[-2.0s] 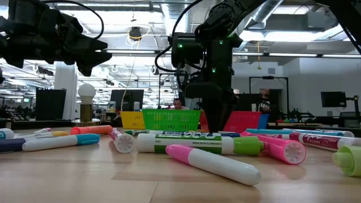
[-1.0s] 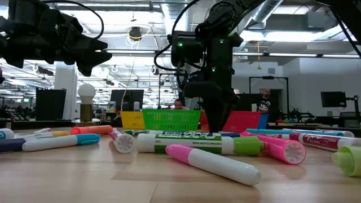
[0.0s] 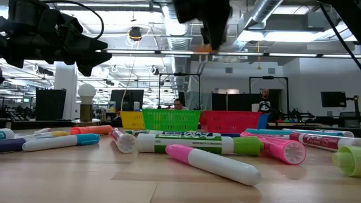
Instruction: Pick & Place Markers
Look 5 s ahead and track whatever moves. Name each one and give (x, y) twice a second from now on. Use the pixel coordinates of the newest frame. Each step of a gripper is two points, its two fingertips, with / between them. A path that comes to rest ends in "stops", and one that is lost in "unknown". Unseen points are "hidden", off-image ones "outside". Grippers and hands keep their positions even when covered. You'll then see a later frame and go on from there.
orange-capped marker: (215, 50) (204, 24) (206, 48) (215, 66) (228, 74) (234, 76) hidden hidden hidden hidden hidden
robot's right gripper: (217, 48)/(217, 51) (208, 25)/(207, 28) (203, 50)/(203, 52) (216, 70)/(216, 70) (231, 77)/(231, 77) (233, 78)/(234, 78) (243, 103)/(243, 103) (240, 117)/(240, 117) (240, 125)/(240, 125) stops

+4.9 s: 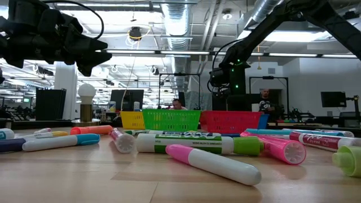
robot's right gripper: (239, 125)/(239, 125) (242, 114)/(243, 114) (229, 79)/(230, 80) (231, 39)/(232, 43) (235, 31)/(234, 36) (218, 45)/(221, 50) (208, 88)/(215, 90) (193, 119)/(203, 120) (188, 123)/(200, 124) (190, 126)/(201, 127) (197, 138)/(208, 139)

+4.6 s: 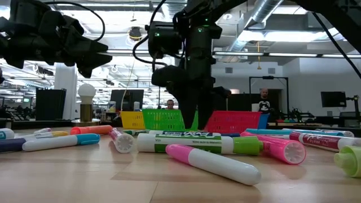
yellow-capped marker: hidden hidden hidden (208, 111) (207, 78) (206, 45) (206, 23) (210, 41) (217, 58) (231, 69) (239, 88)
robot's right gripper: (191, 129)/(202, 130) (199, 139)/(208, 140) (202, 140)/(205, 140) (207, 112)/(209, 112) (196, 46)/(198, 48) (202, 19)/(203, 22) (201, 29)/(202, 31) (203, 48)/(204, 49) (214, 62)/(215, 62) (228, 69)/(229, 69) (238, 93)/(239, 93)

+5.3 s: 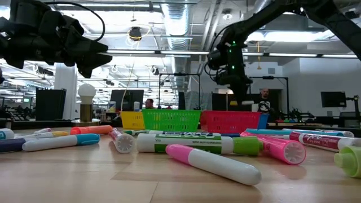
robot's right gripper: (240, 106)/(241, 105) (243, 118)/(243, 118) (243, 123)/(243, 123) (243, 123)/(244, 122) (239, 109)/(240, 108) (230, 60)/(232, 61) (225, 31)/(227, 35) outside (200, 29)/(202, 37) (197, 100)/(200, 103) (189, 110)/(192, 112)

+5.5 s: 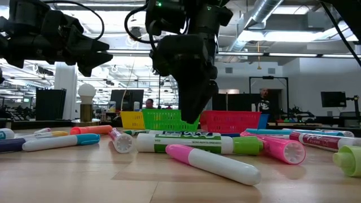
black-capped marker: hidden hidden hidden hidden (196, 33) (208, 37) (226, 43) (242, 49) (247, 54) (240, 80) (241, 100)
robot's right gripper: (187, 119)/(191, 122) (192, 132)/(196, 134) (196, 143)/(200, 143) (197, 141)/(199, 141) (188, 65)/(189, 66) (222, 24)/(223, 26) (231, 34)/(231, 34) (242, 52)/(242, 52) (246, 55)/(247, 55) (239, 84)/(240, 84) (240, 103)/(240, 103)

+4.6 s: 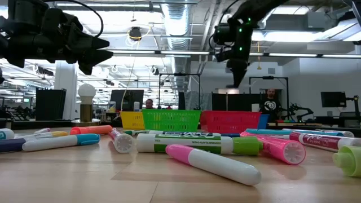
black-capped marker: (238, 86) (242, 104) (245, 111) hidden hidden hidden hidden hidden hidden hidden hidden
robot's right gripper: (235, 89)/(236, 89) (241, 106)/(241, 106) (242, 115)/(242, 115) (242, 119)/(242, 119) (241, 120)/(241, 119) (231, 106)/(231, 105) (207, 62)/(206, 65) (210, 15)/(209, 23) outside outside (213, 6)/(222, 29)

